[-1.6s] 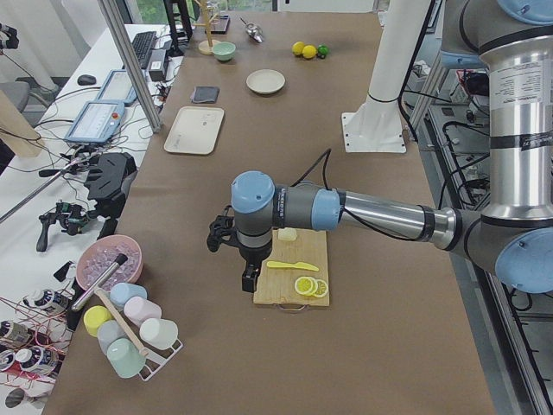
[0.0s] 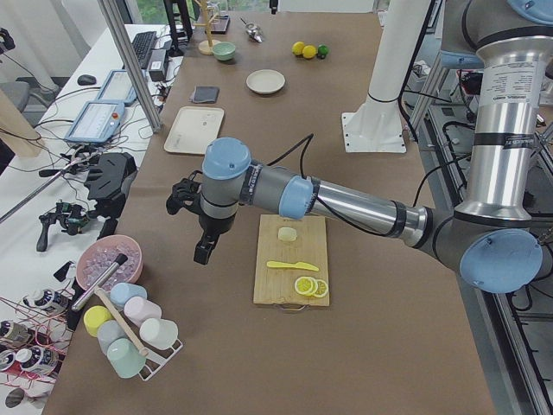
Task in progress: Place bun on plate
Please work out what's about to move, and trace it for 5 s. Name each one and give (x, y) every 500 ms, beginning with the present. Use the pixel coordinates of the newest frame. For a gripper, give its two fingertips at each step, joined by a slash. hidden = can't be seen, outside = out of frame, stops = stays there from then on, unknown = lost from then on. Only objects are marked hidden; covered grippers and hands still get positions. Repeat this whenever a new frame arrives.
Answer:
round cream plate: (265, 81) (265, 81) (265, 81) (268, 84) (274, 99) (282, 121) (287, 136) stops
left gripper: (200, 264)/(202, 260) (202, 263)/(204, 260) (204, 263)/(206, 259) (204, 262)/(206, 259) (204, 262)/(207, 259) (205, 263)/(207, 260) (212, 261)/(214, 258) (233, 254)/(235, 251) (253, 248)/(254, 244) (267, 245)/(268, 239) (281, 242)/(283, 234)
right gripper: (273, 15)/(274, 12) (272, 45)/(273, 42) (270, 74)/(271, 71) (271, 76)/(272, 73) (277, 89)/(278, 86) (285, 108)/(286, 104) (287, 110)/(288, 106) (274, 80)/(275, 76) (263, 51)/(264, 47) (266, 37)/(267, 34) (269, 22)/(270, 20)

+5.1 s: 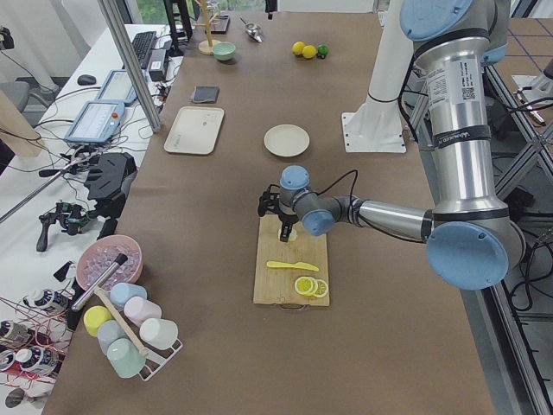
small pale bun: (287, 233) hidden hidden hidden (285, 139) stops
left gripper: (283, 241)/(285, 233) (280, 212)/(282, 205) (277, 183)/(278, 177) (275, 156)/(277, 151) (285, 145)/(286, 140) (276, 145)/(277, 140) (262, 148)/(263, 143) (248, 150)/(249, 147) (238, 197)/(241, 194) (230, 268)/(237, 266) (230, 315)/(237, 313)
right gripper: (270, 20)/(270, 17) (270, 19)/(271, 16) (271, 17)/(272, 15) (272, 16)/(273, 13) (274, 14)/(275, 11) (278, 13)/(279, 11) (283, 14)/(284, 11) (288, 14)/(289, 12) outside outside outside

